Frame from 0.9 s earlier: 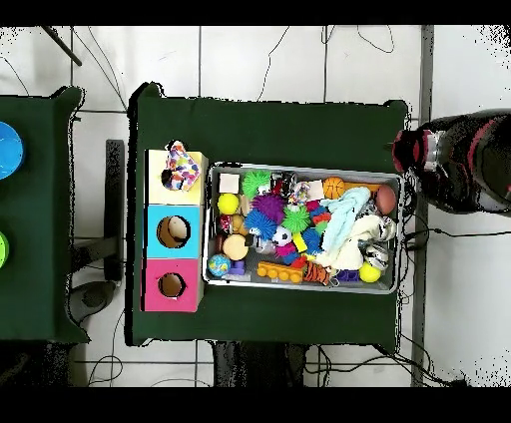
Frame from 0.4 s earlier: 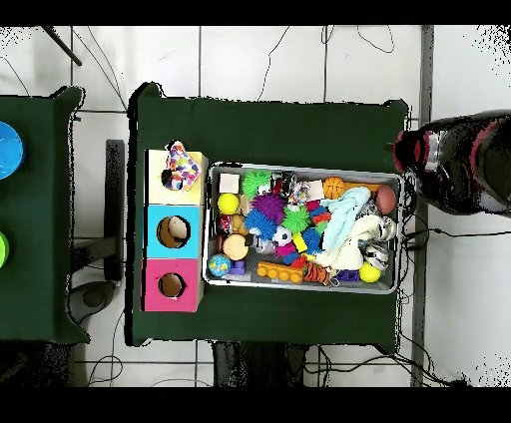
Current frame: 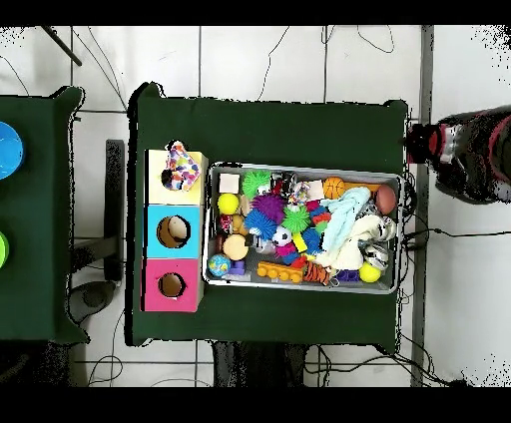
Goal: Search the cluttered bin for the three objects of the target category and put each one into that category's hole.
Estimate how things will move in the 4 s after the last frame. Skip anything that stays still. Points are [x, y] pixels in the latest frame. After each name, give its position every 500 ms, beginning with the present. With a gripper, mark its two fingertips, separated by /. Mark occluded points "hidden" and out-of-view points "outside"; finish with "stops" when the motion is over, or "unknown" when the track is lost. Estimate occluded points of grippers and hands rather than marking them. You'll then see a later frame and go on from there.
gripper: [420, 140]/[444, 140] [460, 139]/[482, 141] [488, 143]/[509, 146] [509, 146]/outside outside outside outside outside outside

